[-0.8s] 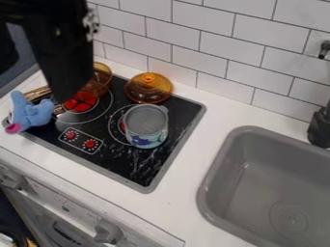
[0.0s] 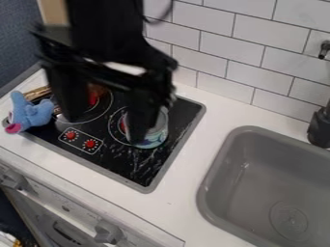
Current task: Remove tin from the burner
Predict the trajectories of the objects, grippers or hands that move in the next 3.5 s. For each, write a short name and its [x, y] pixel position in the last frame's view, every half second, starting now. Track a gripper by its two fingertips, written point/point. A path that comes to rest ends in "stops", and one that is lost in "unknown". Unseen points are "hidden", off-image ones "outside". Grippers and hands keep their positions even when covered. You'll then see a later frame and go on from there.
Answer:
light blue tin with gray lid: [146, 126] [146, 126] [146, 126] [148, 125] [151, 123] [166, 116] [181, 109] [193, 103]
black robot gripper: [74, 120]/[137, 142] [94, 131]/[147, 150] [113, 142]/[156, 158] [119, 143]/[155, 159] [117, 138]/[146, 156] [133, 126]/[161, 145] [150, 115]/[176, 133] [163, 106]/[188, 124]

